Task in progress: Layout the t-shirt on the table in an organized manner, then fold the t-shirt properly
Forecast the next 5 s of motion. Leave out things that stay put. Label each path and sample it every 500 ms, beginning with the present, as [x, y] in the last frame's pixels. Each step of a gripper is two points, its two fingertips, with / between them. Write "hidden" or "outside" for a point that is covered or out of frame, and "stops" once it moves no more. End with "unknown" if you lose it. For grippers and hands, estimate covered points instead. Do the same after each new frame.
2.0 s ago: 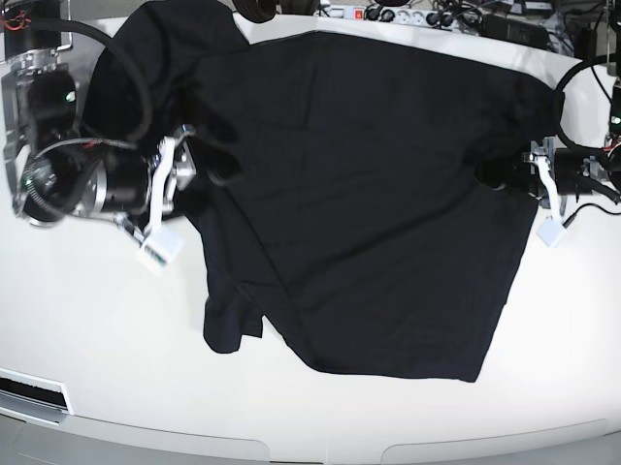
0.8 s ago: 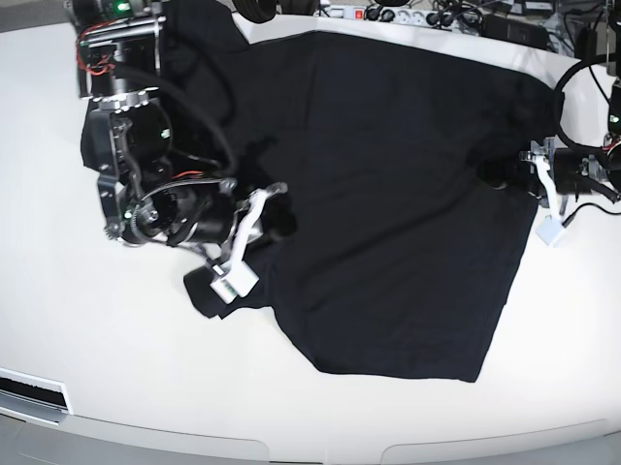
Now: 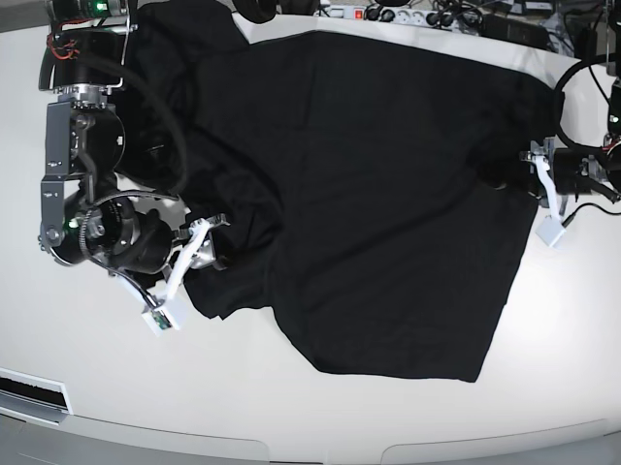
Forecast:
black t-shirt: [335, 181] [335, 181] [335, 181] [335, 181] [335, 181] [335, 181] [337, 181] [336, 185] [330, 191] [327, 194] [325, 197]
robot's right gripper: [236, 261]/[204, 278] [251, 259]/[223, 263] [251, 286]/[223, 283] [250, 305]/[249, 305] [234, 277]/[199, 268] [203, 292]/[179, 270] [234, 277]/[227, 273] [252, 361]/[250, 360] [236, 395]/[233, 396] [212, 425]/[210, 426] [174, 428]/[143, 438]

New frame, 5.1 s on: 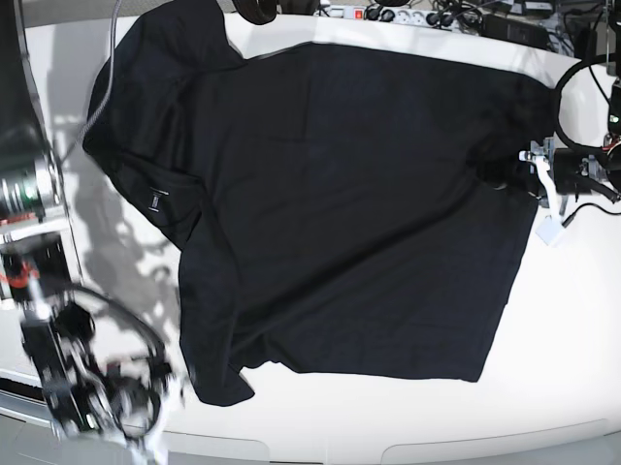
black t-shirt: [324, 198] [324, 198] [324, 198] [322, 199] [317, 201] [314, 203] [310, 205] stops
robot's left gripper: [490, 180]/[490, 180] [490, 180]/[490, 180] [473, 179]/[473, 179] [471, 179]/[470, 179] [474, 175]/[473, 175] [474, 175]/[473, 175] [486, 175]/[486, 175] [518, 207]/[518, 207] stops
robot's right gripper: [181, 399]/[152, 406] [192, 282]/[171, 278] [205, 268]/[185, 260] [198, 272]/[196, 271] [167, 309]/[165, 309] [134, 327]/[132, 328] [96, 338]/[90, 340] [89, 368]/[88, 368] [127, 280]/[126, 280] [81, 208]/[81, 208] [120, 132]/[107, 134]

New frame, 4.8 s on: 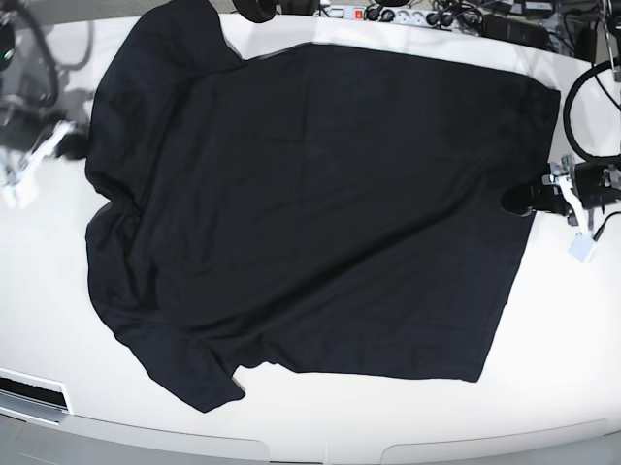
black t-shirt: [310, 205] [310, 205] [310, 205] [303, 203] [273, 192] stops
robot's left gripper: [515, 208]/[515, 208] [515, 208]/[515, 208] [515, 208]/[515, 208] [515, 208]/[515, 208] [516, 207]/[515, 207] [516, 204]/[515, 204] [551, 147]/[551, 147] [554, 127]/[553, 127] [555, 98]/[537, 104] [548, 76]/[530, 80] [505, 50]/[489, 49]
robot's right gripper: [88, 164]/[87, 164] [112, 136]/[90, 132] [108, 134]/[94, 123] [116, 120]/[114, 119] [70, 93]/[68, 93] [76, 90]/[57, 88] [73, 79]/[53, 78] [87, 70]/[72, 65] [85, 73]/[74, 69] stops

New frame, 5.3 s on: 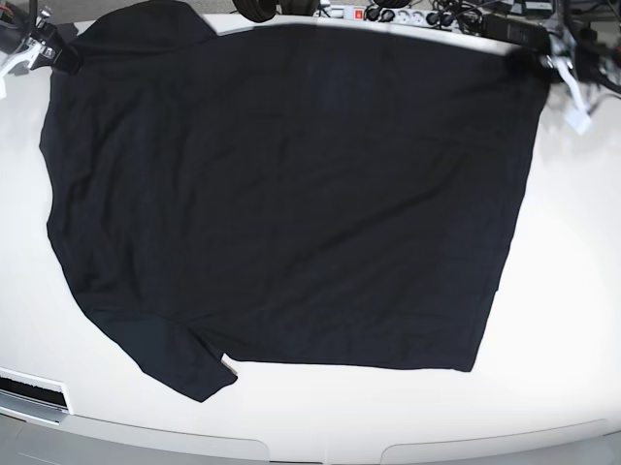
black t-shirt: [278, 191] [277, 189] [277, 184] [272, 171] [267, 159] [263, 171] [260, 189] [260, 203] [264, 209] [267, 213] [268, 214]
robot's left gripper: [518, 56]/[517, 56] [535, 90]/[534, 90] [518, 58]/[517, 58] [511, 19]/[510, 18] outside [490, 62]/[489, 61] [502, 118]/[501, 117] [512, 132]/[511, 132] [528, 146]/[526, 145] [533, 170]/[532, 169] [553, 179]/[527, 166]
robot's right gripper: [78, 74]/[76, 73] [78, 83]/[77, 83] [71, 55]/[69, 55] [63, 34]/[61, 34] [53, 39]/[52, 40] [55, 81]/[53, 82] [38, 121]/[36, 122] [32, 128]/[30, 129] [43, 137]/[41, 137] [41, 163]/[35, 163] [73, 125]/[49, 126]

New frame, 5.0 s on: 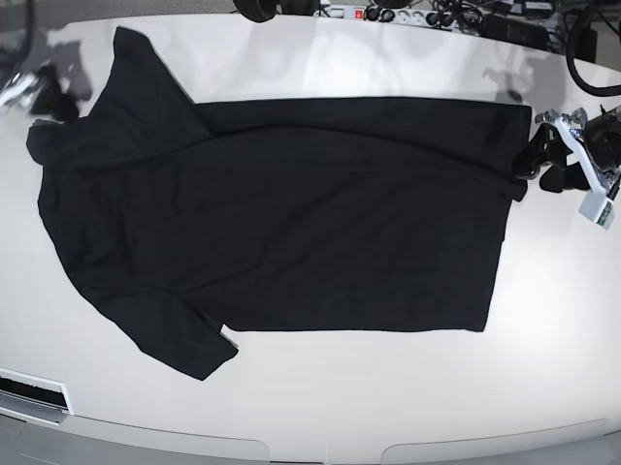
robot's left gripper: [553, 179]/[527, 166] [551, 180]/[525, 168] [549, 175]/[524, 164] [549, 176]/[524, 164] [549, 175]/[524, 163] [549, 175]/[524, 163] [549, 175]/[524, 163] [524, 166]/[524, 166] [483, 153]/[483, 153] [474, 147]/[473, 147] [485, 100]/[485, 100]
robot's right gripper: [73, 125]/[49, 126] [132, 92]/[103, 90] [168, 93]/[144, 91] [168, 97]/[166, 98] [153, 175]/[151, 176] [166, 208]/[164, 209] [134, 232]/[101, 235] [113, 195]/[112, 196] [107, 184]/[106, 184] [114, 156]/[112, 157] [130, 100]/[129, 101]

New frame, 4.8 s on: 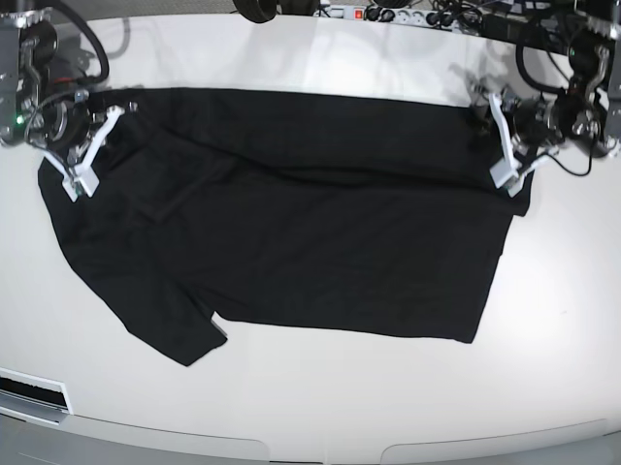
black t-shirt: [272, 212] [271, 195] [271, 193] [271, 184] [276, 161] [279, 146] [277, 140] [277, 140] [278, 141] [288, 146] [307, 158]
robot's left gripper: [485, 128]/[485, 128] [488, 81]/[488, 80] [482, 169]/[482, 169] [465, 100]/[464, 99] [500, 67]/[499, 67] [504, 83]/[504, 82] [538, 210]/[537, 210] [543, 264]/[523, 271] [475, 252]/[458, 257] [496, 251]/[494, 251] [525, 249]/[523, 249]
robot's right gripper: [126, 125]/[125, 126] [133, 80]/[132, 81] [133, 83]/[132, 83] [133, 70]/[132, 70] [123, 56]/[122, 57] [124, 51]/[123, 52] [110, 75]/[92, 87] [112, 78]/[93, 89] [111, 79]/[92, 90] [108, 204]/[77, 212] [122, 267]/[95, 267]

